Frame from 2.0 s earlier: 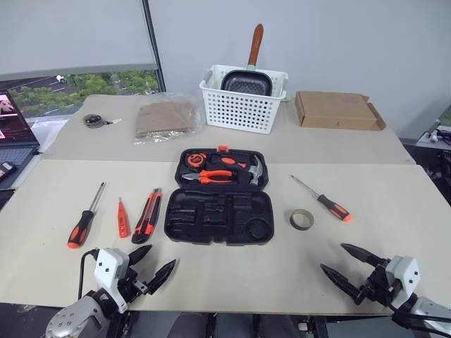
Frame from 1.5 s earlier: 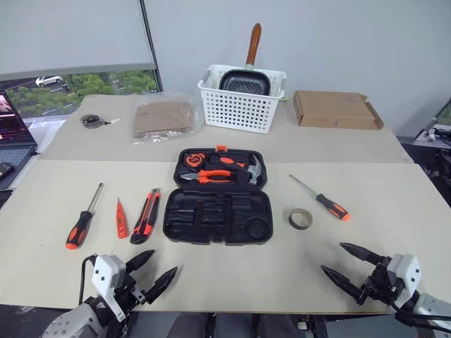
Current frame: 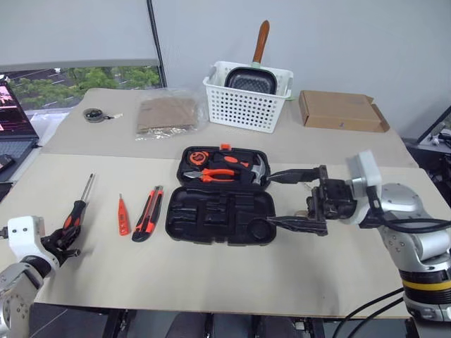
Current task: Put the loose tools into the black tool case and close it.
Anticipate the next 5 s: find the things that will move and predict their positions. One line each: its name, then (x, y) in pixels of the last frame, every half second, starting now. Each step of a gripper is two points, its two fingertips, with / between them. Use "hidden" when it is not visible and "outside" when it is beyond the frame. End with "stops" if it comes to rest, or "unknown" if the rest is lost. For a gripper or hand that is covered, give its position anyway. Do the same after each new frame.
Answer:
black and orange screwdriver: (75, 211) (123, 206) (170, 201) (208, 196) (208, 196) (206, 196) (209, 196) (209, 196) (209, 196) (206, 198) (204, 197)
left gripper: (66, 225)/(80, 227) (111, 212)/(119, 218) (156, 199)/(157, 209) (192, 189)/(187, 201) (196, 182)/(187, 203) (214, 148)/(214, 179) (214, 186)/(214, 189) (216, 192)/(215, 196) (216, 192)/(216, 195) (219, 174)/(219, 195) (210, 178)/(213, 210)
right gripper: (266, 177)/(266, 219) (281, 183)/(277, 222) (296, 189)/(287, 226) (308, 192)/(296, 227) (309, 191)/(295, 225) (308, 192)/(294, 225) (307, 194)/(295, 227) (308, 196)/(296, 230) (322, 187)/(303, 214) (338, 185)/(317, 199) (324, 190)/(311, 201)

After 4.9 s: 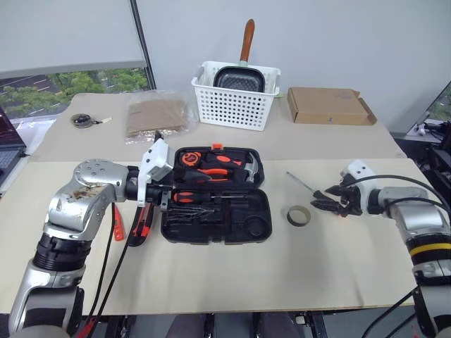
black tool case: (216, 196) (216, 196) (216, 196) (214, 196) (212, 196) stops
black and orange screwdriver: (204, 197) (204, 197) (204, 197) (202, 197) (200, 197) stops
black and orange screwdriver: (321, 198) (321, 196) (247, 189) (227, 197) (225, 204) stops
orange voltage tester pen: (118, 222) (116, 222) (117, 222) (114, 222) (112, 222) (110, 223) (110, 223) (107, 224) (110, 221) (108, 221) (137, 194)
orange and black utility knife: (142, 218) (142, 218) (142, 218) (140, 219) (138, 220) stops
roll of black tape: (298, 215) (298, 215) (298, 215) (296, 215) (294, 214) stops
left gripper: (212, 177)/(214, 210) (202, 178)/(209, 210) (166, 186)/(176, 217) (152, 190)/(166, 221) (150, 192)/(164, 223) (147, 197)/(161, 226) (143, 198)/(158, 227) (101, 186)/(130, 197) (82, 213)/(114, 210) (94, 218)/(114, 213) (130, 190)/(142, 194)
right gripper: (325, 190)/(310, 203) (319, 190)/(315, 195) (251, 187)/(249, 194) (232, 193)/(230, 202) (228, 195)/(228, 210) (214, 171)/(207, 196) (221, 201)/(220, 204) (226, 181)/(225, 189) (253, 163)/(256, 198) (252, 159)/(256, 196) (259, 159)/(262, 195)

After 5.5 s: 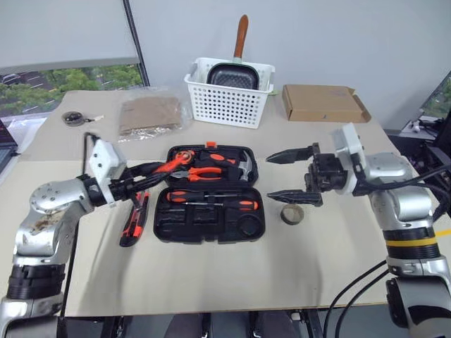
orange voltage tester pen: (166, 168) (183, 195) (187, 210) stops
left gripper: (166, 163)/(171, 174) (182, 189)/(181, 200) (185, 204)/(183, 215) (189, 203)/(187, 215) (198, 180)/(196, 202) (191, 193)/(191, 201) (173, 195)/(179, 199) (145, 187)/(160, 193) (115, 189)/(142, 199) (113, 224)/(144, 228) (125, 222)/(144, 225)
right gripper: (266, 160)/(267, 195) (273, 165)/(271, 200) (276, 172)/(271, 206) (277, 172)/(272, 206) (278, 174)/(273, 208) (276, 175)/(271, 208) (273, 174)/(270, 207) (271, 172)/(268, 205) (267, 169)/(266, 203) (264, 172)/(265, 205) (264, 172)/(265, 205)

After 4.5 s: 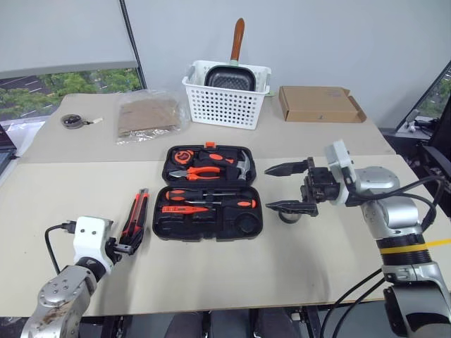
orange and black utility knife: (135, 218) (134, 219) (149, 174) (181, 210) (190, 225) (192, 228) stops
left gripper: (113, 224)/(144, 228) (125, 222)/(144, 225) (139, 175)/(155, 187) (176, 203)/(178, 221) (187, 215)/(184, 235) (191, 211)/(186, 242) (203, 206)/(199, 226) (206, 216)/(204, 222) (207, 220)/(205, 224) (214, 201)/(213, 213) (214, 199)/(210, 231)
right gripper: (264, 172)/(265, 205) (264, 172)/(265, 205) (264, 171)/(266, 206) (269, 174)/(268, 209) (272, 175)/(270, 210) (273, 176)/(271, 210) (273, 175)/(271, 209) (273, 175)/(271, 208) (274, 176)/(272, 210) (286, 191)/(282, 222) (289, 206)/(283, 227)

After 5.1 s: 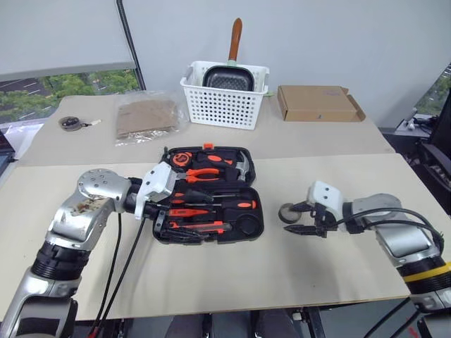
black tool case: (208, 196) (208, 196) (208, 196) (207, 196) (206, 196) (208, 198) (209, 200) (210, 203) (210, 203) (215, 196) (221, 174)
black and orange screwdriver: (196, 196) (196, 196) (196, 196) (195, 196) (195, 196) (196, 199) (196, 203) (197, 206) (197, 206) (201, 202) (209, 185)
black and orange screwdriver: (223, 205) (223, 205) (223, 205) (223, 205) (222, 205) (224, 206) (226, 208) (228, 208) (228, 208) (232, 204) (237, 189)
orange voltage tester pen: (185, 212) (185, 212) (185, 212) (185, 212) (185, 212) (187, 216) (188, 221) (191, 225) (191, 225) (195, 219) (201, 202)
orange and black utility knife: (195, 228) (195, 228) (195, 229) (195, 229) (194, 228) (197, 232) (201, 237) (204, 240) (204, 240) (209, 234) (212, 216)
roll of black tape: (290, 213) (285, 208) (244, 214) (244, 221) (246, 225) (250, 225) (254, 225) (257, 225) (257, 225) (261, 219) (264, 206)
left gripper: (214, 199)/(209, 237) (209, 202)/(206, 239) (188, 208)/(190, 246) (184, 207)/(187, 242) (183, 204)/(188, 235) (172, 180)/(177, 198) (163, 165)/(161, 170) (163, 168)/(161, 174) (160, 179)/(159, 183) (162, 173)/(161, 177) (169, 151)/(168, 156)
right gripper: (289, 208)/(283, 227) (283, 211)/(280, 215) (245, 218)/(241, 223) (244, 218)/(244, 230) (243, 212)/(249, 230) (246, 179)/(244, 192) (247, 165)/(245, 171) (245, 165)/(244, 170) (245, 165)/(245, 170) (250, 158)/(250, 163) (262, 144)/(262, 148)

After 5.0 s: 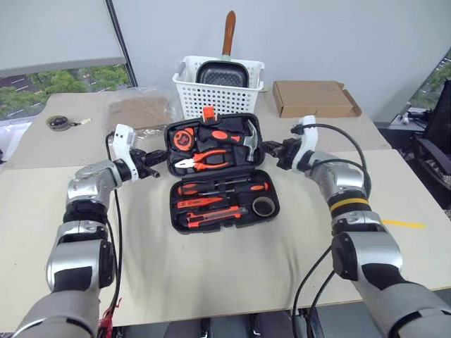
black tool case: (221, 174) (216, 170) (210, 189) (211, 197) (211, 194) (211, 187) (210, 172) (210, 172) (211, 173) stops
black and orange screwdriver: (237, 189) (232, 192) (227, 193) hidden hidden hidden hidden hidden hidden hidden hidden
orange voltage tester pen: (201, 202) (195, 198) (190, 198) hidden hidden hidden hidden hidden hidden hidden hidden
orange and black utility knife: (212, 216) (204, 214) (197, 214) (197, 215) hidden hidden hidden hidden hidden hidden hidden
roll of black tape: (264, 206) (254, 212) (247, 213) (248, 214) hidden hidden hidden hidden hidden hidden hidden
left gripper: (169, 151)/(168, 156) (168, 146)/(168, 151) (155, 170)/(169, 184) (145, 179)/(159, 204) (122, 150)/(144, 164) (156, 137)/(177, 153) (197, 153)/(210, 165) (214, 165)/(220, 169) (214, 163)/(219, 167) (216, 162)/(221, 166) (218, 161)/(223, 165)
right gripper: (262, 144)/(262, 148) (266, 151)/(265, 155) (268, 172)/(263, 176) (276, 205)/(271, 225) (263, 221)/(261, 242) (242, 209)/(235, 226) (247, 180)/(235, 192) (235, 192)/(226, 200) (227, 195)/(222, 198) stops

